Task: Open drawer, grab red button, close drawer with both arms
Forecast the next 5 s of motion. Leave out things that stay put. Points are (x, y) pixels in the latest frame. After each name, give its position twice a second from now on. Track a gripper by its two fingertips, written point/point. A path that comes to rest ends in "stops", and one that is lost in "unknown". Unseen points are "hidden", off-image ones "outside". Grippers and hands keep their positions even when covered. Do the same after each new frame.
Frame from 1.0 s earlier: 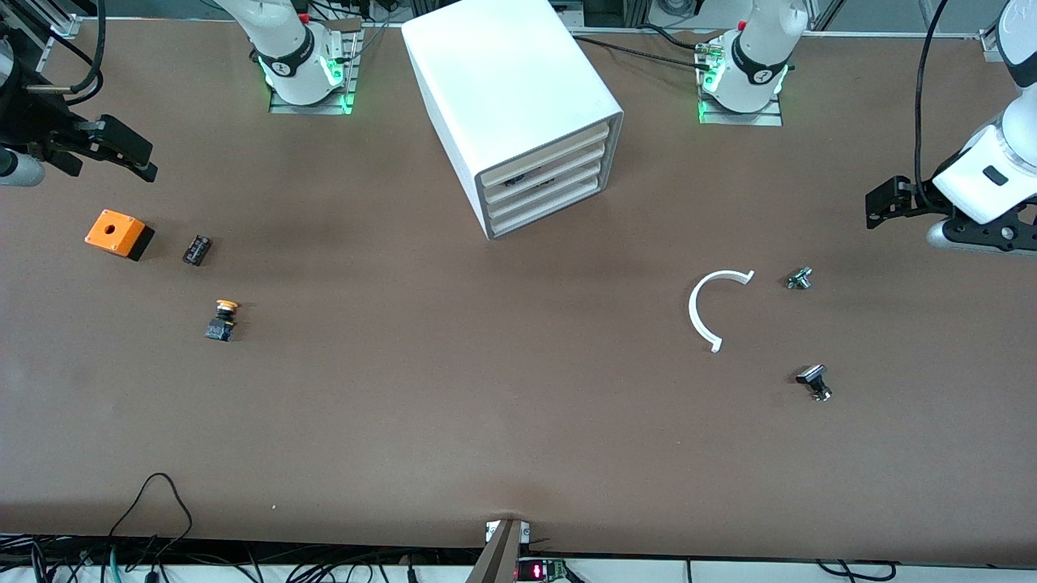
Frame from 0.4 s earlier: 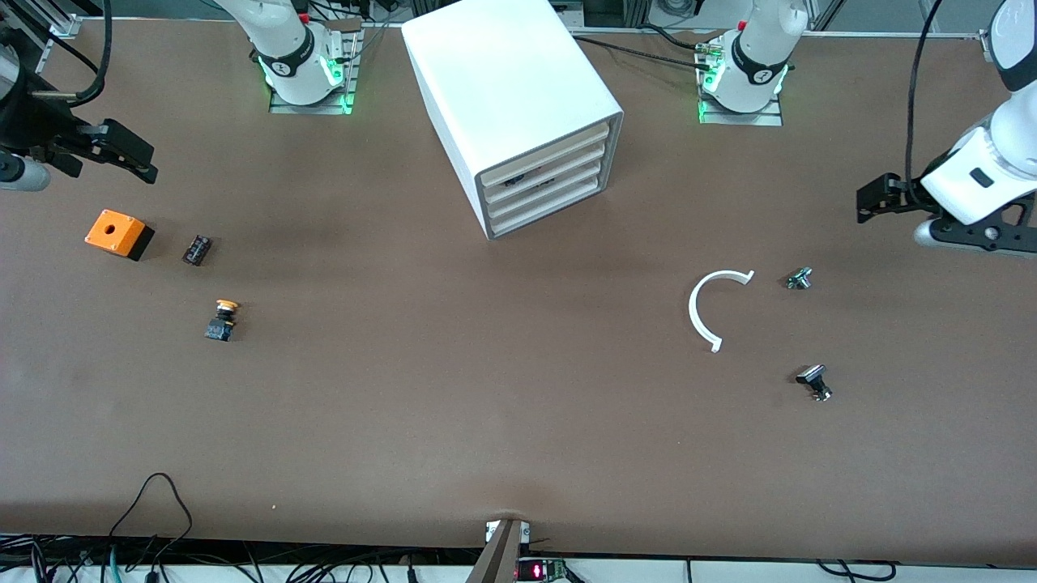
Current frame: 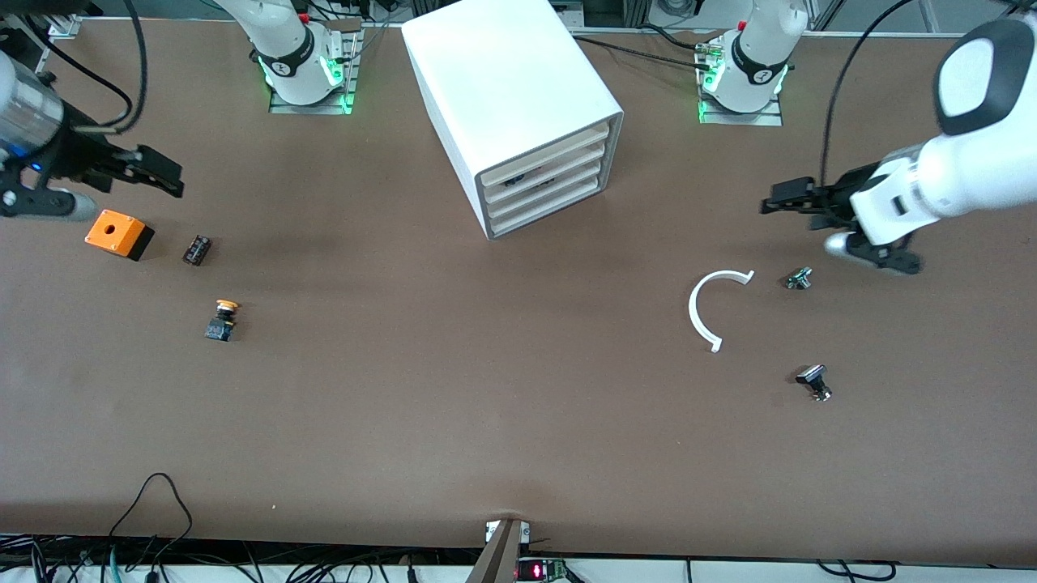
white drawer: (531, 123) (531, 123) (531, 123) (531, 123) (534, 129) (550, 160) (565, 191) stops
robot's left gripper: (761, 208)/(805, 224) (625, 208)/(646, 233) (578, 178)/(588, 207) (572, 165)/(577, 189) (563, 161)/(565, 168) (587, 196)/(588, 200) (607, 222)/(609, 226) (625, 240)/(630, 256) (660, 237)/(675, 268) (680, 218)/(706, 241) (718, 222)/(762, 224)
robot's right gripper: (113, 187)/(178, 192) (197, 242)/(252, 248) (280, 267)/(329, 283) (345, 280)/(390, 302) (398, 274)/(440, 303) (421, 294)/(462, 325) (460, 285)/(495, 321) (531, 238)/(560, 277) (545, 225)/(569, 264) (550, 218)/(572, 255) (557, 228)/(568, 245)

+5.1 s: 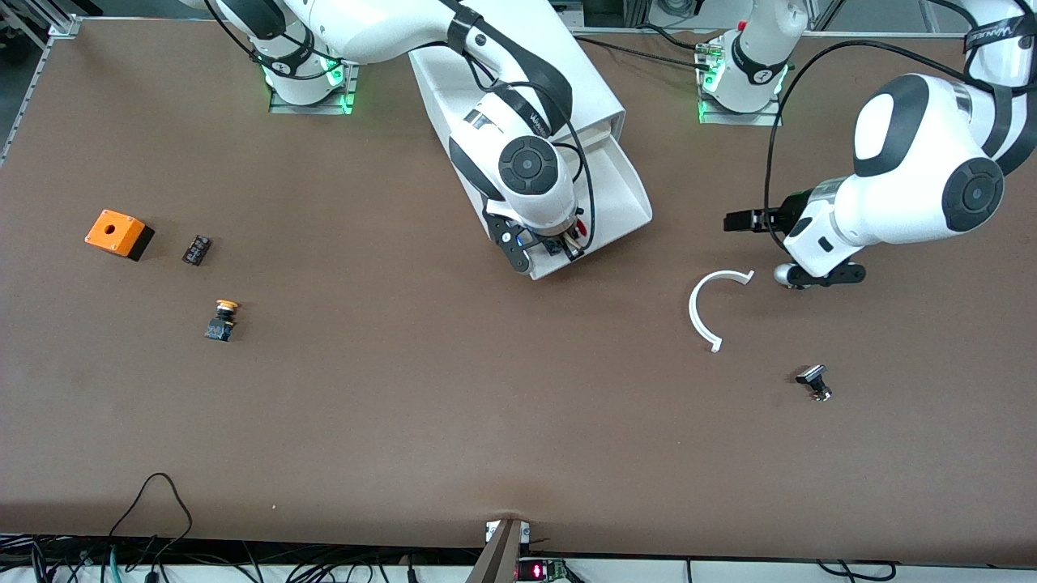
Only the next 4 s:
red push button: (565, 236) (548, 237) (443, 273) (338, 310) (281, 328) stops
white drawer: (567, 198) (567, 197) (563, 190) (558, 183) (550, 166) (537, 138) (531, 123) stops
robot's left gripper: (727, 225)/(774, 224) (740, 240)/(789, 235) (656, 279)/(697, 261) (591, 271)/(629, 252) (549, 229)/(588, 213) (524, 195)/(564, 182) (547, 210)/(589, 195) (688, 241)/(741, 235) (834, 218)/(899, 223)
robot's right gripper: (557, 228)/(568, 245) (535, 233)/(548, 250) (411, 272)/(434, 281) (316, 317)/(341, 318) (253, 333)/(274, 334) (254, 328)/(275, 329) (224, 343)/(270, 343) (167, 340)/(221, 334) (97, 267)/(159, 263)

